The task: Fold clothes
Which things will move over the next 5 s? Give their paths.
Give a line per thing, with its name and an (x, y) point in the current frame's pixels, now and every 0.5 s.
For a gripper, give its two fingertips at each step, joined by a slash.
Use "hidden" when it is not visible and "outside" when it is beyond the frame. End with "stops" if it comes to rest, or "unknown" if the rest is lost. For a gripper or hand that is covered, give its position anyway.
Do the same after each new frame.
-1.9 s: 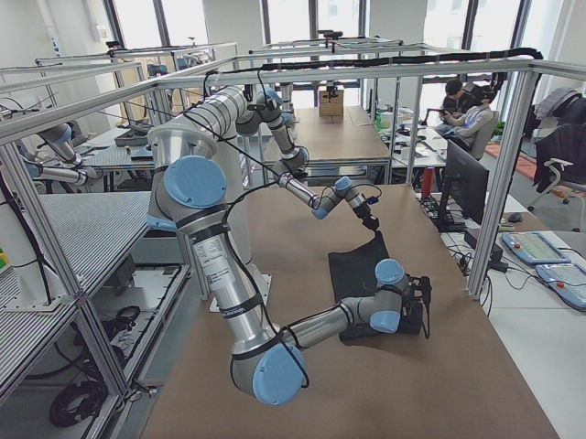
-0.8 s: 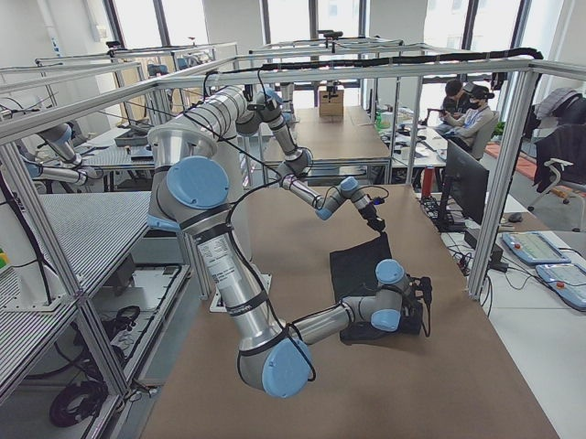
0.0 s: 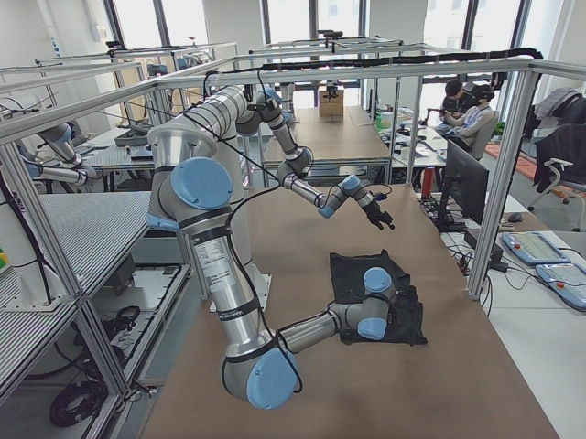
black garment: (375, 299) (375, 299) (375, 299) (375, 299) (375, 299) (373, 299) (358, 302) (344, 305) (334, 306) (330, 306) (330, 306)
left gripper: (392, 303)/(397, 308) (370, 312)/(375, 318) (356, 319)/(360, 324) (348, 324)/(351, 327) (345, 320)/(348, 322) (343, 315)/(344, 317) (321, 305)/(323, 307) (302, 296)/(304, 298) (298, 295)/(301, 298) (301, 295)/(304, 298) (309, 297)/(312, 299)
right gripper: (382, 230)/(394, 228) (382, 230)/(394, 228) (382, 230)/(394, 228) (382, 230)/(394, 228) (381, 230)/(393, 228) (381, 230)/(393, 229) (381, 230)/(392, 229) (381, 230)/(392, 229) (380, 230)/(392, 229) (372, 234)/(383, 232) (355, 240)/(366, 240)

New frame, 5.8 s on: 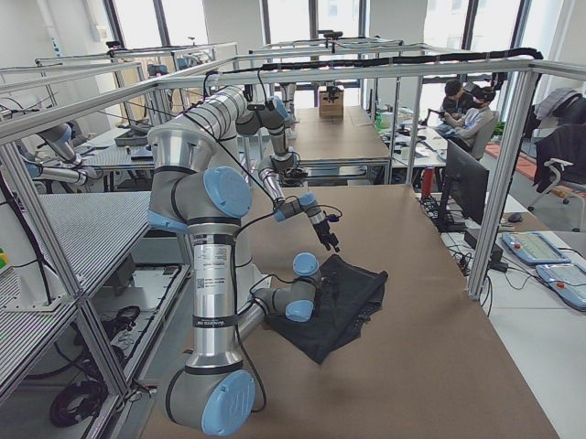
black garment: (330, 306) (330, 306) (330, 306) (330, 306) (330, 306) (338, 304) (348, 301) (359, 298) (363, 297) stops
right gripper: (329, 250)/(338, 252) (329, 254)/(337, 255) (329, 256)/(336, 256) (330, 257)/(335, 256) (331, 258)/(334, 257) (345, 258)/(347, 257) (363, 258)/(365, 257) (381, 259)/(383, 257) (391, 260)/(394, 259) (401, 264)/(404, 262) (410, 266)/(413, 264)

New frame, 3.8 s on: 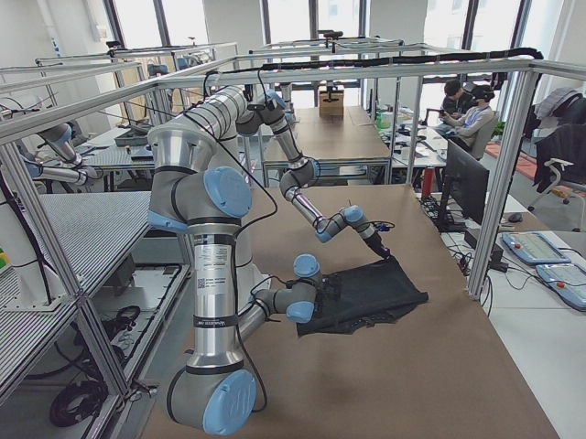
left gripper: (324, 304)/(327, 305) (324, 302)/(328, 304) (323, 301)/(328, 302) (331, 301)/(336, 301) (343, 302)/(348, 301) (355, 304)/(361, 302) (368, 308)/(373, 305) (373, 311)/(378, 308) (377, 314)/(382, 311) (381, 317)/(386, 314) (385, 319)/(389, 317)
right gripper: (386, 259)/(389, 257) (397, 262)/(400, 260) (407, 266)/(410, 264) (403, 256)/(408, 255) (391, 239)/(399, 239) (383, 229)/(393, 230) stops

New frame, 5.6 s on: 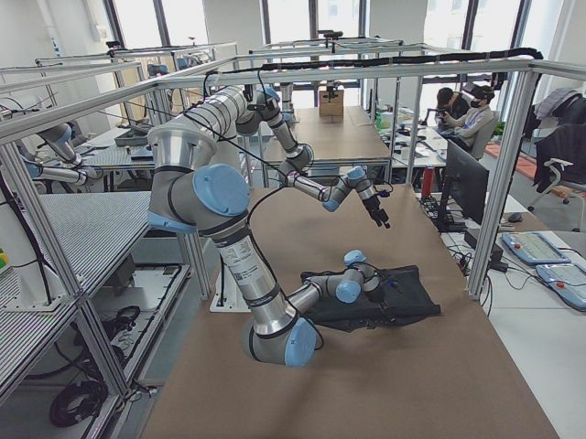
left gripper: (389, 322)/(394, 319) (403, 335)/(407, 332) (411, 339)/(414, 336) (407, 325)/(411, 322) (405, 320)/(409, 318) (407, 327)/(411, 324) (409, 333)/(412, 330) (404, 331)/(408, 328) (396, 322)/(400, 320) (386, 326)/(390, 323) (375, 333)/(379, 331)

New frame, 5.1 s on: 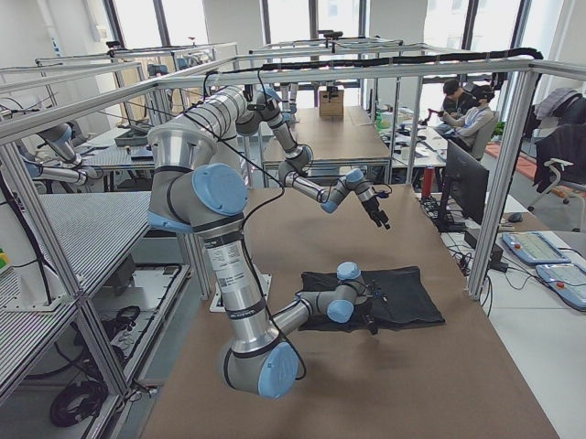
left gripper: (373, 335)/(377, 332) (365, 320)/(370, 318) (357, 308)/(363, 306) (347, 313)/(354, 312) (337, 316)/(344, 318) (326, 316)/(332, 318) (315, 316)/(320, 319) (305, 316)/(310, 320) (303, 315)/(307, 318) (301, 315)/(304, 316) (306, 308)/(308, 310)

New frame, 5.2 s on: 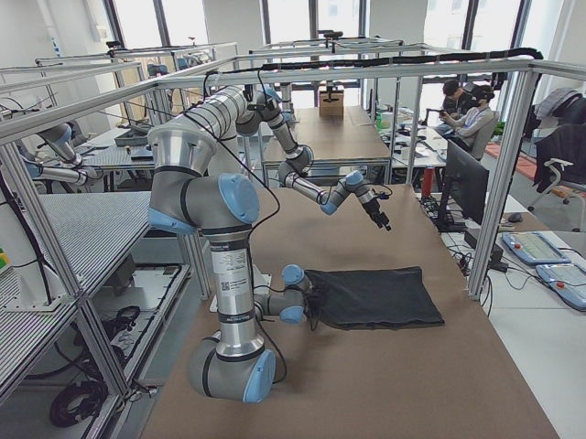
black garment: (372, 298) (372, 298) (373, 298) (372, 298) (372, 297) (371, 297) (371, 297) (370, 296) (363, 296) (354, 296) (343, 297)
left gripper: (308, 305)/(309, 307) (308, 303)/(309, 305) (308, 300)/(309, 302) (307, 299)/(308, 301) (305, 298)/(307, 299) (305, 297)/(307, 299) (305, 297)/(307, 299) (305, 297)/(307, 299) (301, 293)/(303, 295) (295, 289)/(297, 290) (287, 284)/(288, 286)
right gripper: (380, 228)/(390, 230) (376, 231)/(386, 232) (372, 235)/(382, 234) (346, 244)/(355, 243) (316, 254)/(325, 253) (307, 258)/(314, 257) (306, 260)/(311, 259) (304, 261)/(307, 260) (302, 256)/(304, 255) (298, 249)/(301, 248) (293, 242)/(296, 241)

